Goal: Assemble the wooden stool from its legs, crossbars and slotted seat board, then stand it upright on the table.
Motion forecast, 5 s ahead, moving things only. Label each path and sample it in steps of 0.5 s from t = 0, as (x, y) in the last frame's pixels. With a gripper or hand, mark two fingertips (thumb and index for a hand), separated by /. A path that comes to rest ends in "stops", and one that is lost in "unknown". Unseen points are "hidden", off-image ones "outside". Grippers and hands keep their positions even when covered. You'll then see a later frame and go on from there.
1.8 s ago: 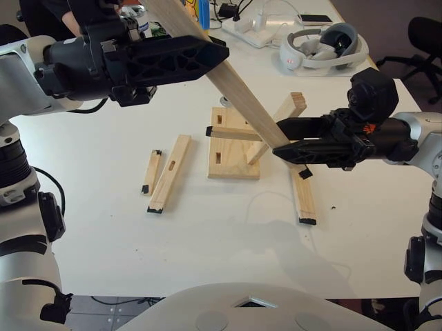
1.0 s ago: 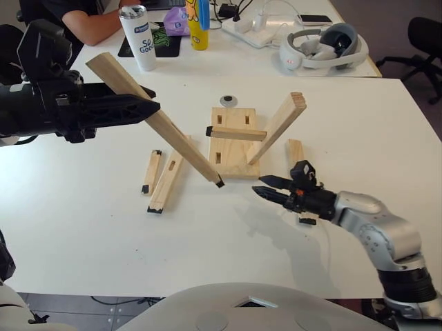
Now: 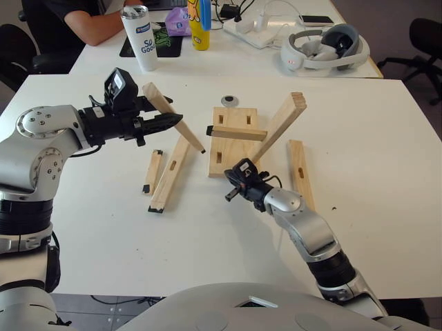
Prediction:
wooden stool leg: (174, 119) (176, 118) (197, 128) (204, 128) (206, 128) (209, 128) (213, 127) (217, 126) (222, 126) stops
slotted wooden seat board: (234, 143) (242, 139) stops
wooden stool leg: (277, 128) (291, 119) (294, 117) stops
short wooden crossbar: (236, 134) (250, 128) (253, 127) stops
left gripper: (183, 117)/(173, 101) (185, 117)/(174, 101) (205, 128)/(195, 111) (211, 127)/(203, 111) (213, 128)/(207, 111) (215, 130)/(211, 112) (220, 128)/(215, 111) (225, 127)/(220, 110) (230, 126)/(225, 109) stops
right gripper: (224, 172)/(227, 170) (240, 169)/(243, 167) (242, 178)/(245, 176) (237, 183)/(240, 181) (238, 173)/(241, 171) (240, 163)/(242, 161) (236, 162)/(239, 160) (232, 160)/(235, 159) (229, 159)/(232, 157) (237, 127)/(240, 125) (245, 94)/(249, 92)

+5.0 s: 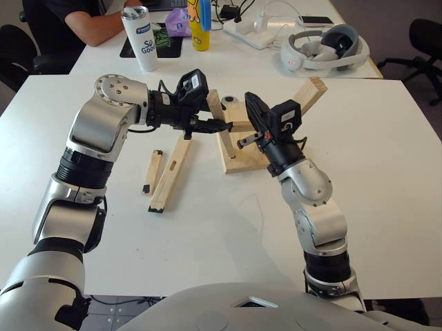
left gripper: (230, 126)/(225, 109) (229, 126)/(225, 109) (231, 126)/(226, 109) (233, 126)/(229, 109) (235, 126)/(231, 108) (235, 128)/(232, 110) (235, 128)/(229, 110) (225, 115)/(212, 91) (204, 0)/(201, 0) (253, 62)/(251, 59) (250, 24)/(247, 21)
right gripper: (245, 94)/(249, 92) (228, 117)/(232, 115) (257, 96)/(260, 94) (252, 133)/(258, 129) (250, 162)/(258, 158) (257, 163)/(265, 158) (251, 167)/(259, 163) (247, 166)/(255, 161) (247, 164)/(255, 159) stops
human hand: outside outside outside outside (137, 2)/(143, 1) (137, 4)/(144, 3) (138, 11)/(145, 9) (128, 12)/(135, 10) outside (128, 12)/(134, 10) (128, 12)/(134, 10)

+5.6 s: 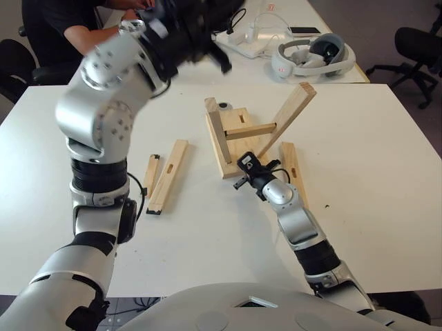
wooden stool leg: (219, 131) (218, 130) (218, 132) (208, 126) (204, 121) (206, 119) (206, 119) (207, 117) (205, 118) (202, 117) (201, 117)
wooden stool leg: (287, 120) (287, 120) (288, 122) (278, 122) (275, 120) (278, 118) (277, 117) (277, 117) (276, 117) stops
short wooden crossbar: (250, 131) (250, 131) (251, 134) (241, 130) (237, 127) (240, 126) (240, 125) (240, 124) (238, 124) stops
left gripper: (246, 0)/(242, 0) (240, 10)/(236, 7) (233, 71)/(229, 68) (197, 34)/(193, 32) (166, 37)/(162, 36) (154, 83)/(150, 83) (171, 97)/(167, 97) (181, 103)/(178, 102) (160, 121)/(157, 120) (196, 141)/(193, 139) (207, 165)/(204, 163)
right gripper: (242, 163)/(251, 158) (242, 162)/(251, 157) (242, 162)/(250, 157) (232, 157)/(240, 152) (231, 154)/(239, 150) (270, 144)/(276, 141) (309, 121)/(313, 120) (300, 109)/(304, 107) (308, 118)/(312, 117) (280, 127)/(283, 126) (264, 138)/(266, 135)

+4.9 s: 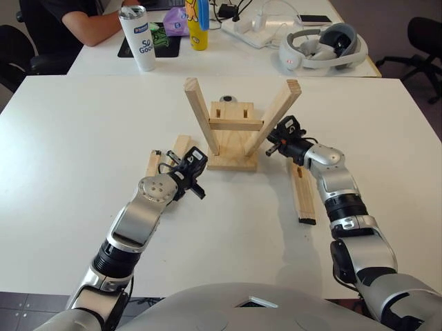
wooden stool leg: (202, 117) (195, 115) (186, 105) (202, 94) (201, 94) (202, 94) (218, 87) (231, 86) (237, 89) (247, 93) (262, 101)
slotted wooden seat board: (232, 137) (229, 137) (228, 138) (242, 148) (242, 148) (242, 148) (238, 154) (233, 160) (231, 162) (230, 167) (232, 172)
wooden stool leg: (274, 118) (265, 121) (242, 128) (220, 136) (220, 136) (217, 136) (196, 121) (184, 112) (183, 109) (188, 107) (198, 104)
short wooden crossbar: (236, 125) (229, 125) (213, 122) (209, 114) (209, 114) (209, 113) (210, 107) (211, 105) (212, 105) (218, 107) (229, 110)
left gripper: (205, 161)/(202, 159) (210, 174)/(208, 171) (199, 159)/(196, 157) (189, 154)/(186, 152) (200, 177)/(198, 173) (211, 174)/(209, 172) (203, 162)/(201, 159) (199, 156)/(197, 153) (200, 156)/(198, 153) (202, 157)/(200, 154) (205, 156)/(203, 153)
right gripper: (267, 138)/(269, 135) (250, 138)/(252, 135) (241, 137)/(243, 134) (253, 116)/(255, 113) (277, 140)/(278, 137) (273, 143)/(274, 141) (263, 162)/(265, 159) (261, 162)/(262, 159) (268, 147)/(269, 145) (260, 170)/(261, 167) (258, 182)/(259, 179)

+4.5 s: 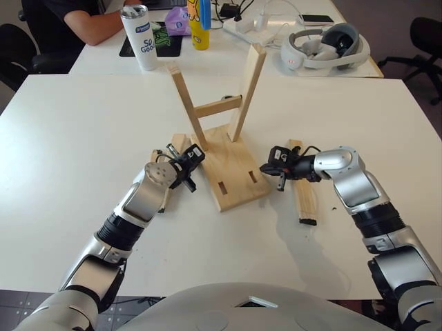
wooden stool leg: (247, 93) (262, 101) (267, 102) stops
wooden stool leg: (188, 107) (198, 104) (203, 103) stops
short wooden crossbar: (218, 107) (229, 110) (234, 110) stops
short wooden crossbar: (152, 172) (152, 172) (152, 172) (152, 172) (152, 172) (152, 172) (152, 172) (150, 147) (146, 104) (168, 37) (221, 71)
left gripper: (202, 157)/(200, 154) (205, 156)/(203, 153) (207, 152)/(204, 149) (169, 148)/(165, 146) (159, 156)/(152, 154) (157, 162)/(142, 165) (157, 169)/(144, 170) (155, 149)/(141, 147) (151, 111)/(135, 105) (176, 48)/(156, 34) (225, 85)/(211, 71)
right gripper: (260, 170)/(261, 167) (258, 182)/(259, 179) (261, 178)/(262, 175) (253, 166)/(254, 163) (244, 162)/(246, 159) (240, 161)/(242, 158) (238, 159)/(240, 156) (231, 154)/(234, 150) (220, 148)/(226, 141) (233, 68)/(239, 60) (237, 37)/(248, 29)

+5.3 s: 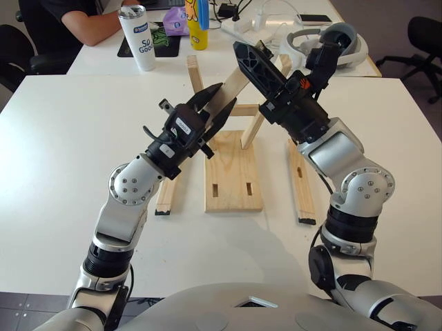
short wooden crossbar: (232, 85) (222, 78) (224, 81) (249, 114) (274, 148) (329, 141) (321, 150) (314, 154) (308, 156) stops
left gripper: (236, 98)/(223, 83) (226, 90)/(211, 77) (227, 93)/(212, 79) (203, 76)/(177, 61) (180, 59)/(142, 42) (182, 69)/(145, 55) (182, 70)/(145, 56) (185, 74)/(150, 59) (190, 75)/(155, 59) (189, 75)/(155, 59) (184, 78)/(149, 64)
right gripper: (234, 43)/(259, 41) (240, 50)/(250, 43) (241, 54)/(251, 46) (260, 93)/(269, 86) (280, 132)/(286, 126) (340, 127)/(348, 123) (332, 136)/(340, 133) (323, 141)/(331, 137) (315, 146)/(322, 141) (304, 155)/(315, 152) (324, 131)/(339, 128)

